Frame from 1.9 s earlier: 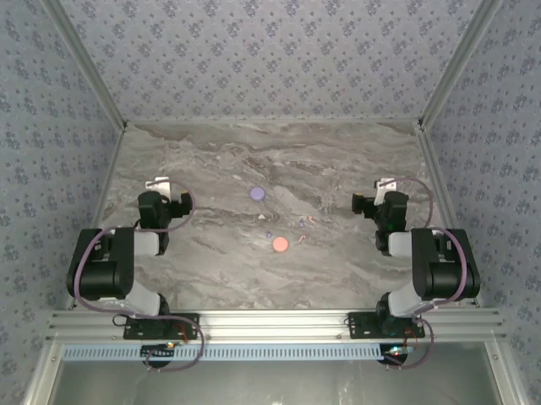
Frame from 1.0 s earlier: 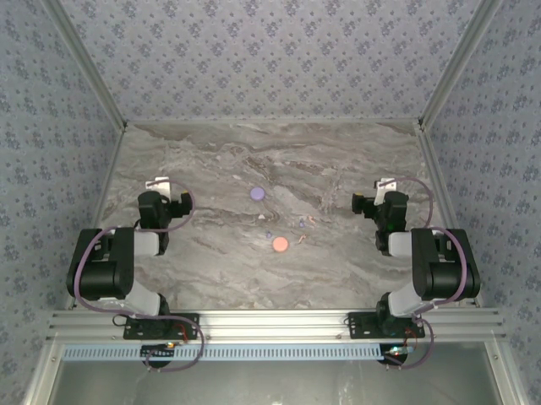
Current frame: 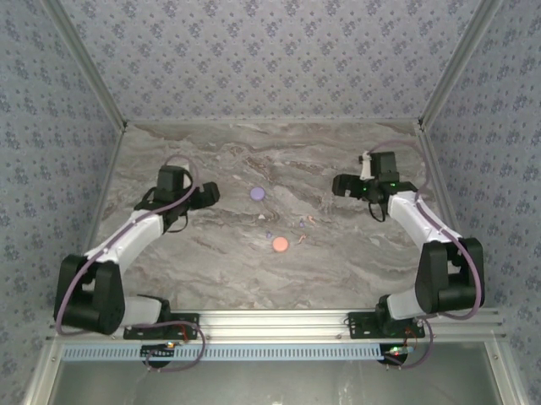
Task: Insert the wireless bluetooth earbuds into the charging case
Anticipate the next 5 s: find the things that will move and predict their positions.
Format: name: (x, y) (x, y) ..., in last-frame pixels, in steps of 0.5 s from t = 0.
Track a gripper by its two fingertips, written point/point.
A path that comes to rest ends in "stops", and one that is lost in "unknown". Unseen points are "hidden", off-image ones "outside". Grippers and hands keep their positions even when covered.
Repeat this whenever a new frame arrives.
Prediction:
robot's left gripper: (188, 198)/(213, 191) (227, 188)/(238, 185) (235, 190)/(242, 189) (241, 194)/(247, 193) (245, 199)/(251, 198) (250, 203)/(256, 202) (238, 185)/(243, 184) (243, 183)/(247, 182) (250, 188)/(254, 188) (248, 199)/(252, 198) (241, 202)/(247, 201)
robot's right gripper: (337, 185)/(364, 189) (291, 196)/(309, 196) (275, 197)/(280, 197) (270, 195)/(275, 195) (267, 196)/(271, 196) (268, 192)/(273, 192) (274, 198)/(279, 198) (270, 200)/(272, 200) (267, 197)/(270, 197) (269, 194)/(272, 194) (276, 193)/(281, 194)

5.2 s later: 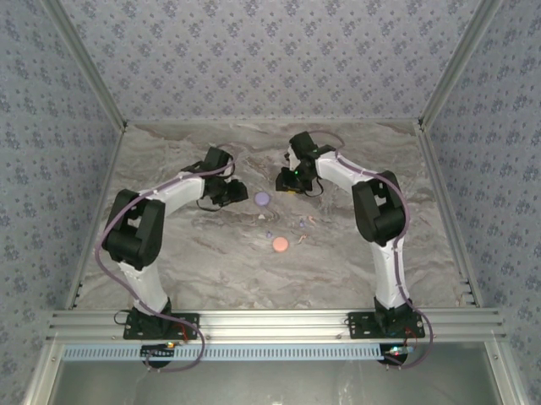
purple charging case: (262, 199) (262, 199) (262, 199) (262, 199) (262, 199) (263, 199) (263, 189) (264, 176) (266, 171) (269, 171) (272, 171)
robot's left gripper: (236, 200)/(245, 198) (244, 202)/(253, 196) (249, 205)/(257, 200) (253, 204)/(260, 198) (256, 201)/(262, 196) (259, 200)/(264, 195) (262, 198)/(265, 195) (261, 181)/(264, 179) (263, 165)/(265, 165) (269, 168)/(271, 169) (272, 170)/(273, 171)
robot's right gripper: (278, 190)/(286, 191) (267, 191)/(275, 193) (266, 193)/(272, 194) (266, 195)/(271, 196) (266, 195)/(270, 196) (266, 194)/(270, 196) (269, 196)/(276, 198) (290, 174)/(298, 177) (291, 164)/(298, 164) (280, 168)/(285, 165) (276, 171)/(279, 167)

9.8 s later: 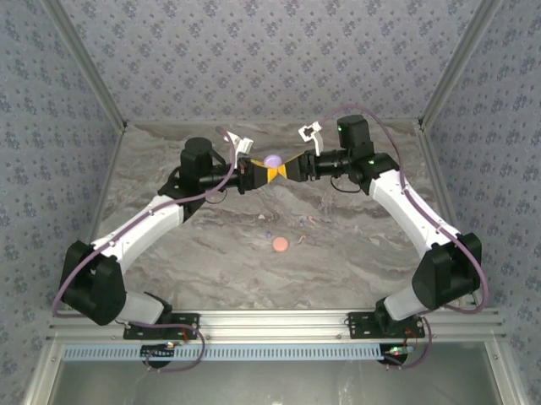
purple charging case: (273, 166) (275, 173) (278, 178) (277, 181) (276, 182) (274, 183) stops
robot's left gripper: (273, 170)/(275, 172) (276, 177)/(278, 181) (278, 183)/(279, 187) (276, 187)/(278, 191) (277, 187)/(278, 190) (274, 188)/(276, 192) stops
robot's right gripper: (279, 170)/(285, 166) (280, 174)/(287, 169) (282, 171)/(290, 166) (293, 164)/(305, 159) (313, 194)/(326, 194) (300, 220)/(312, 220) (295, 220)/(306, 220) (296, 222)/(304, 221) (297, 215)/(300, 215) (299, 206)/(303, 206) (300, 219)/(304, 219)

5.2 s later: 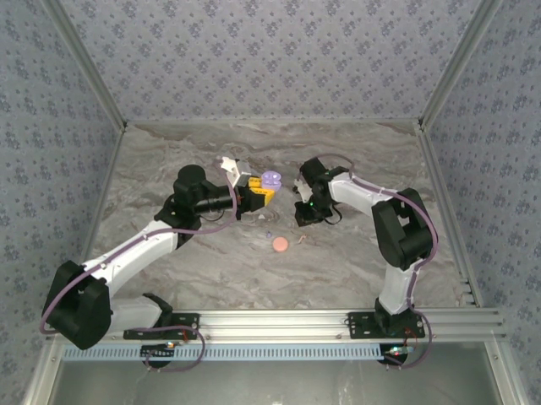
robot's right gripper: (300, 224)/(304, 224) (302, 226)/(305, 225) (301, 214)/(303, 214) (299, 209)/(303, 209) (297, 202)/(307, 202) (291, 209)/(303, 211) (293, 212)/(300, 212) (293, 211)/(298, 210) (286, 210)/(296, 207) stops

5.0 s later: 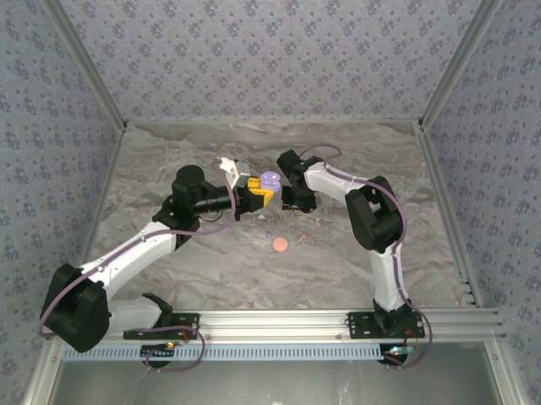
purple charging case: (270, 182) (270, 182) (269, 184) (269, 184) (268, 183) (265, 186) (261, 192) (262, 192) stops
robot's left gripper: (270, 188)/(272, 193) (270, 188)/(272, 193) (270, 189)/(272, 193) (269, 190)/(271, 194) (269, 189)/(271, 194) (265, 192)/(268, 196) (261, 197)/(264, 201) (263, 196)/(266, 200) (263, 197)/(266, 201) (265, 197)/(268, 200) (266, 193)/(269, 196)
robot's right gripper: (288, 209)/(299, 211) (289, 209)/(298, 210) (288, 209)/(296, 210) (290, 210)/(296, 210) (289, 211)/(295, 210) (294, 207)/(299, 207) (295, 192)/(300, 192) (287, 181)/(293, 180) (276, 176)/(282, 175) (265, 176)/(271, 174) (262, 176)/(268, 174)

